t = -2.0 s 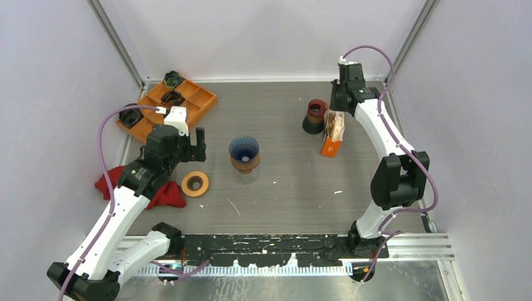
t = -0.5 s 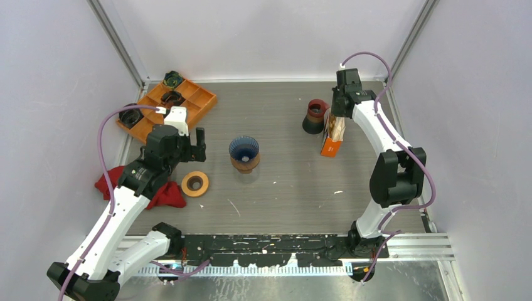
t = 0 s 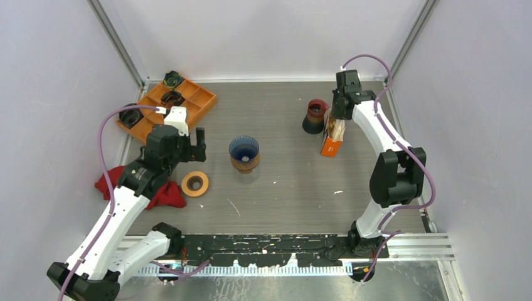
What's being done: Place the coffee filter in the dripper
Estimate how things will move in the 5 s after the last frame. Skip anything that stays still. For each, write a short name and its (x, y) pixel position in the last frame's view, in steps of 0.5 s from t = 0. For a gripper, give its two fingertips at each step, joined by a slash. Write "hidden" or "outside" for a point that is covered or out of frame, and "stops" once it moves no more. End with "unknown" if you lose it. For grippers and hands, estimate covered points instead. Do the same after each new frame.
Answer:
white paper coffee filter: (338, 131) (338, 131) (338, 129) (337, 126) (335, 116) (319, 110) (286, 122) (273, 130) (264, 137) (262, 139) (260, 142)
robot's left gripper: (176, 142)/(204, 144) (177, 142)/(204, 145) (177, 143)/(205, 145) (177, 143)/(205, 145) (181, 143)/(208, 146) (198, 135)/(222, 139) (224, 132)/(241, 135) (232, 127)/(248, 130) (242, 120)/(253, 133) (254, 129)/(256, 140) (255, 138)/(255, 138)
robot's right gripper: (337, 117)/(341, 117) (338, 123)/(341, 123) (338, 122)/(338, 122) (338, 116)/(339, 116) (342, 104)/(342, 104) (326, 101)/(327, 101) (290, 118)/(290, 118) (277, 124)/(277, 124) (270, 133)/(270, 133) (265, 134)/(265, 134) (265, 135)/(265, 135)

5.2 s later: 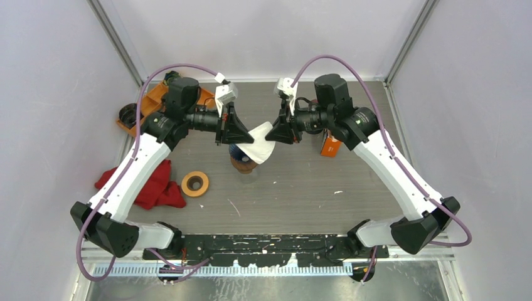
white paper coffee filter: (258, 144) (258, 146) (258, 147) (258, 147) (258, 147) (258, 148) (258, 149) (260, 147) (261, 144) (265, 139) (274, 130)
robot's left gripper: (254, 139)/(254, 140) (252, 144)/(252, 145) (252, 144)/(252, 144) (253, 144)/(253, 144) (253, 143)/(253, 144) (253, 143)/(253, 144) (254, 143)/(254, 144) (255, 143)/(255, 143) (256, 142)/(256, 142) (255, 130)/(257, 141) (237, 116)/(252, 128)
robot's right gripper: (266, 137)/(267, 134) (285, 128)/(289, 120) (280, 133)/(283, 126) (276, 137)/(278, 129) (275, 138)/(276, 130) (272, 139)/(273, 131) (269, 144)/(270, 135) (265, 148)/(265, 140) (264, 145)/(264, 144) (268, 143)/(268, 143) (279, 133)/(279, 133)

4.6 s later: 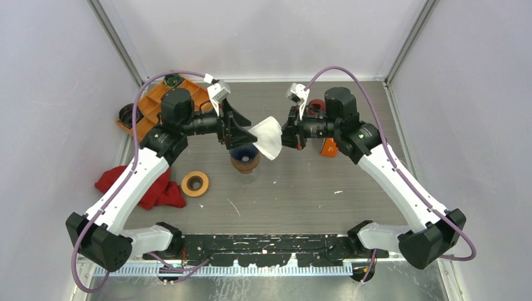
white paper coffee filter: (267, 137) (277, 128) (279, 127) (276, 133) hidden hidden hidden (260, 141) (254, 141) (250, 141) (245, 141)
robot's left gripper: (251, 124)/(257, 137) (235, 120)/(253, 130) (244, 132)/(264, 140) (254, 131)/(275, 137) (252, 131)/(276, 135) (243, 128)/(265, 130) (243, 128)/(263, 130) (246, 125)/(258, 127) (247, 130)/(249, 130) (240, 133)/(241, 133) (230, 137)/(231, 138)
robot's right gripper: (271, 140)/(271, 140) (283, 130)/(283, 130) (284, 128)/(284, 128) (276, 128)/(276, 128) (277, 127)/(277, 127) (275, 130)/(275, 130) (269, 133)/(269, 133) (265, 136)/(265, 136) (264, 138)/(264, 138) (263, 139)/(265, 138) (259, 140)/(262, 138)

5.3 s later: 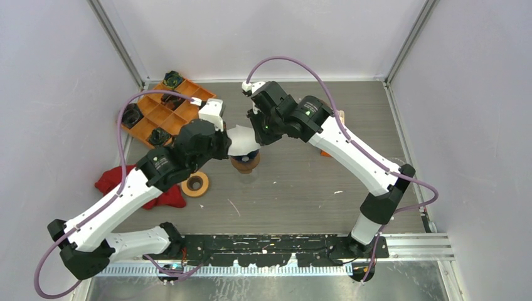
robot's left gripper: (229, 139)/(230, 140) (228, 141)/(228, 141) (232, 140)/(233, 140) (234, 144)/(235, 144) (231, 146)/(235, 146) (226, 145)/(238, 147) (219, 142)/(238, 145) (218, 145)/(238, 148) (218, 150)/(237, 153) stops
robot's right gripper: (258, 140)/(260, 138) (257, 137)/(260, 136) (258, 137)/(259, 137) (263, 136)/(264, 135) (261, 139)/(262, 138) (260, 142)/(261, 142) (256, 143)/(261, 141) (251, 144)/(265, 136) stops

